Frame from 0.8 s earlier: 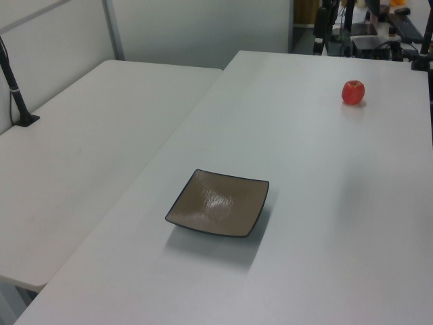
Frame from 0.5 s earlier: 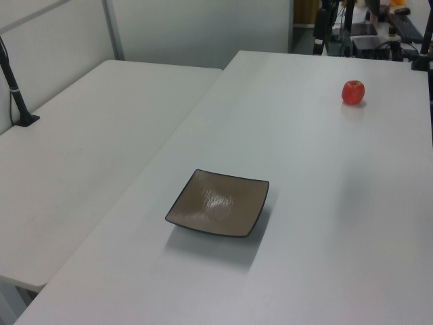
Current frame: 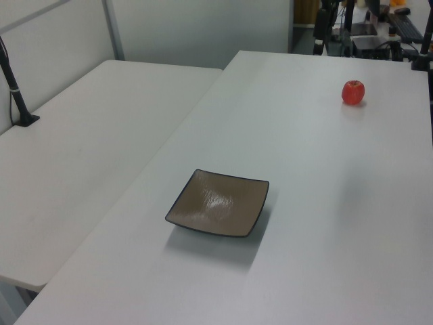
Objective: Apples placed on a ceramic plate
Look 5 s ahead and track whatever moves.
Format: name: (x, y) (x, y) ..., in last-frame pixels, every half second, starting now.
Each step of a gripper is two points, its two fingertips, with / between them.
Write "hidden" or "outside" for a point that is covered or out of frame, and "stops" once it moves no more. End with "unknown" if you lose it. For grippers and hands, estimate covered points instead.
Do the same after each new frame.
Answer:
red apple: (353, 93) (353, 93) (353, 93) (353, 93) (353, 93) (353, 93) (353, 93) (353, 93) (353, 79) (354, 50) (337, 46)
gripper: (326, 44)/(319, 55) (329, 42)/(332, 53) (342, 34)/(345, 44) (362, 19)/(361, 30) (362, 54)/(360, 67) (358, 78)/(356, 91) (354, 83)/(353, 97) (354, 89)/(354, 102) (354, 86)/(354, 97) (356, 48)/(356, 58) (339, 32)/(344, 42)

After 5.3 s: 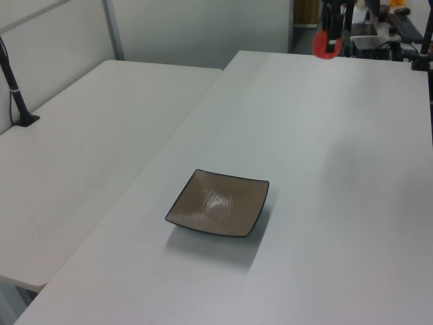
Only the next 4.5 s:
red apple: (327, 44) (284, 82) (243, 138) (223, 183) (218, 199) stops
gripper: (326, 43)/(330, 53) (285, 79)/(286, 91) (241, 135)/(238, 151) (225, 180)/(221, 198) (221, 193)/(217, 211) (219, 186)/(214, 209) (233, 124)/(225, 143) (309, 49)/(294, 61) (356, 26)/(338, 35) (339, 28)/(327, 38)

